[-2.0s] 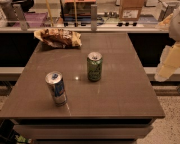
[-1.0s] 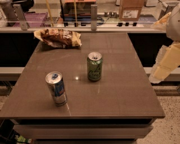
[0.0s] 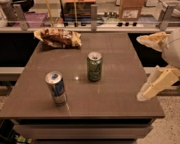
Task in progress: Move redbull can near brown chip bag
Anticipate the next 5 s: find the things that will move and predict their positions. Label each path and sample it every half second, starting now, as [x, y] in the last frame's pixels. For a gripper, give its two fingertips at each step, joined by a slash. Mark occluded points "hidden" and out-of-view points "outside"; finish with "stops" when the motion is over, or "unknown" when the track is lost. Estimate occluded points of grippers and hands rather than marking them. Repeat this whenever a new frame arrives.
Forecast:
robot gripper with yellow fingers: [137, 39]/[139, 98] [128, 49]/[127, 109] [121, 58]/[118, 120] [111, 59]/[102, 114] [108, 60]/[96, 112] [103, 62]/[92, 114] [98, 66]/[86, 119] [94, 66]/[78, 117] [85, 66]/[69, 115] [75, 66]/[60, 115] [66, 67]/[52, 116]

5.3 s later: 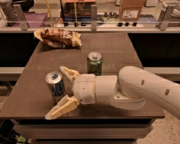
blue and silver Red Bull can: [57, 89] [55, 90] [54, 91] [53, 90] [54, 86] [58, 75] [61, 64] [63, 51] [67, 40] [73, 30] [79, 25]
robot gripper with yellow fingers: [61, 68]/[47, 117] [56, 73]/[45, 110] [52, 78]/[44, 102] [49, 79]/[43, 96] [50, 74]/[44, 93] [56, 63]/[48, 81] [60, 51]/[52, 69] [61, 38]/[53, 55] [65, 26]/[58, 43] [71, 18]/[64, 34] [77, 14]/[70, 27]

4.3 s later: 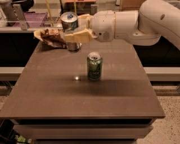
blue and silver Red Bull can: [71, 32] [77, 27] [83, 22] [90, 17] [96, 16] [98, 15] [97, 16] [96, 19] [95, 24] [94, 30] [93, 32]
robot gripper with yellow fingers: [69, 20]/[62, 36] [75, 15]/[68, 29] [82, 11]/[74, 23] [89, 7]/[81, 17] [95, 6]/[88, 15] [97, 6]/[91, 14] [96, 8]/[90, 16] [95, 12]/[89, 19] [94, 18]/[88, 24] [93, 23]/[88, 29] [92, 26]/[86, 31]

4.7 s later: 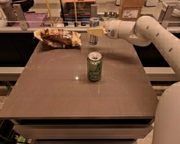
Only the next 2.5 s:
blue and silver Red Bull can: [94, 31] [92, 33] [90, 35] [89, 36] [88, 36] [87, 36]
robot gripper with yellow fingers: [93, 25]/[87, 30] [91, 27]/[86, 32] [90, 28]/[84, 34] [88, 29]/[83, 35] [87, 29]/[82, 35] [87, 29]/[81, 35]

